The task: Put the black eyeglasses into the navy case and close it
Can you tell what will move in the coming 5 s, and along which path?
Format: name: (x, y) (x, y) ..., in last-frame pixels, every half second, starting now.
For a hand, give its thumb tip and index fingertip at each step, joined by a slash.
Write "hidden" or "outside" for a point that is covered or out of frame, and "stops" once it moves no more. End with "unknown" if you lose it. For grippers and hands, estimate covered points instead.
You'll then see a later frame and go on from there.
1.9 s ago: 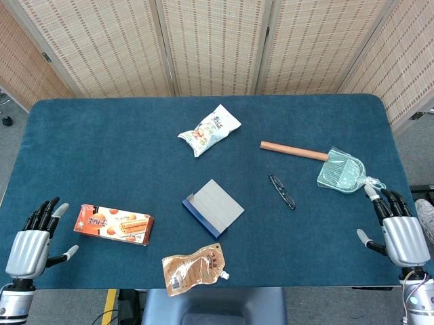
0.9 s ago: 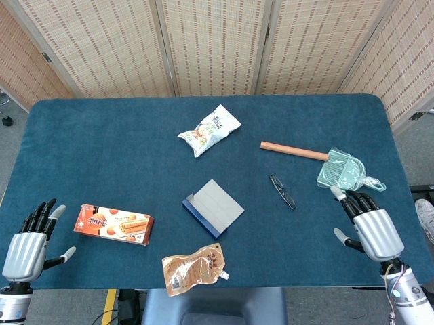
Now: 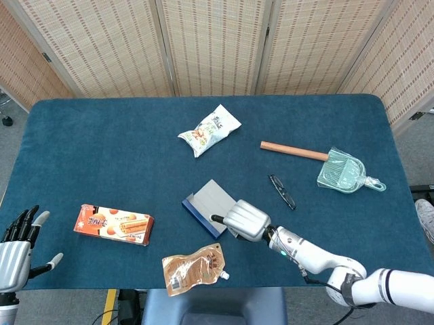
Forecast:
navy glasses case: (213, 209) (213, 209) (213, 209) (222, 206) (235, 207) (241, 207) (241, 207) (238, 203) stops
left robot hand: (62, 254)/(48, 212) (56, 256)/(41, 215) (49, 260)/(33, 219) (52, 261)/(35, 220) (56, 260)/(42, 219) (59, 259)/(45, 218) (58, 260)/(44, 219) (55, 261)/(40, 220) (56, 261)/(42, 220) (63, 260)/(51, 218) (66, 260)/(55, 219)
right robot hand: (229, 228)/(211, 217) (201, 221)/(186, 213) (190, 219)/(176, 215) (204, 202)/(194, 194) (227, 192)/(217, 182) (230, 199)/(218, 187) (219, 204)/(206, 192) (218, 190)/(207, 173) (238, 179)/(225, 158) (274, 186)/(262, 163) (284, 196)/(274, 182)

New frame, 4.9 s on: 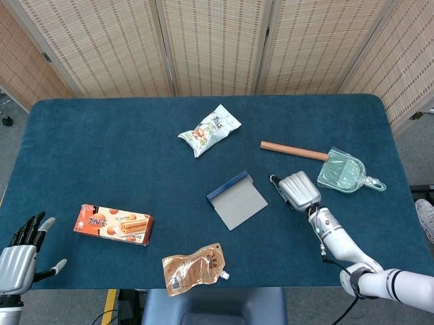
black eyeglasses: (282, 192) (282, 192) (287, 189) (292, 186) (293, 185) (293, 185) (293, 185) (293, 185) (292, 185) (285, 188) (262, 195)
right robot hand: (282, 193)/(272, 178) (290, 210)/(280, 199) (309, 208)/(299, 197) (316, 197)/(307, 182) (314, 194)/(307, 173) (299, 190)/(293, 172) (295, 190)/(290, 173) (293, 189)/(288, 173) (292, 189)/(287, 173) (287, 190)/(281, 175) (266, 196)/(260, 183)

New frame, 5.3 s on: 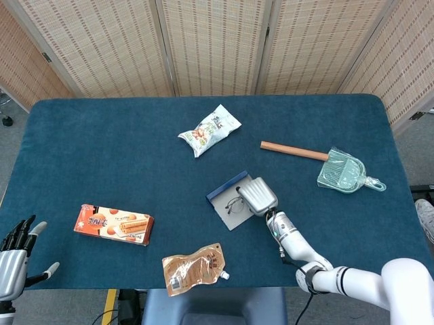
black eyeglasses: (242, 201) (237, 201) (237, 201) (234, 198) (229, 194) stops
right robot hand: (245, 202)/(238, 189) (241, 200)/(230, 183) (239, 201)/(220, 174) (234, 197)/(217, 169) (228, 193)/(210, 165) (232, 195)/(215, 168) (233, 193)/(217, 167) (242, 196)/(226, 169) (259, 203)/(243, 178) (269, 209)/(254, 181) (266, 207)/(251, 181)

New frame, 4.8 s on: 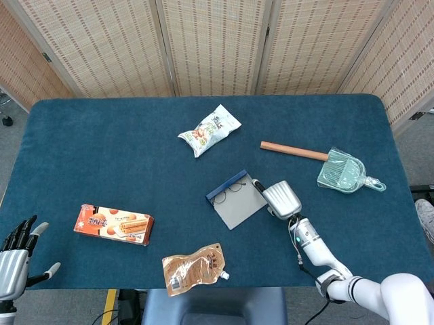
navy glasses case: (237, 200) (237, 200) (234, 198) (227, 194) (225, 191) (230, 197) (237, 202) (233, 202) stops
black eyeglasses: (228, 192) (228, 192) (225, 191) (221, 189) (221, 189) (228, 197) (237, 204) hidden hidden hidden hidden
left robot hand: (60, 263)/(48, 223) (58, 264)/(46, 224) (57, 264)/(44, 224) (56, 265)/(42, 225) (56, 265)/(43, 225) (58, 264)/(45, 225) (59, 265)/(47, 225) (55, 268)/(43, 228) stops
right robot hand: (269, 209)/(254, 181) (262, 205)/(248, 182) (258, 203)/(245, 181) (251, 202)/(237, 181) (243, 203)/(232, 190) (247, 206)/(238, 193) (250, 204)/(240, 191) (238, 201)/(227, 186) (234, 199)/(214, 174) (237, 201)/(219, 179) (237, 199)/(225, 185)

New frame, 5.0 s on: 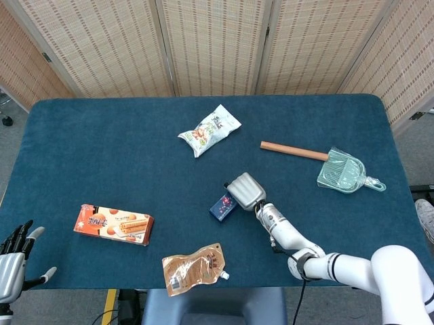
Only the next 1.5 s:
left robot hand: (56, 268)/(43, 228) (62, 263)/(51, 223) (72, 252)/(63, 212) (77, 246)/(68, 207)
right robot hand: (237, 199)/(225, 185) (251, 197)/(230, 165) (307, 195)/(299, 156) (358, 218)/(361, 175)

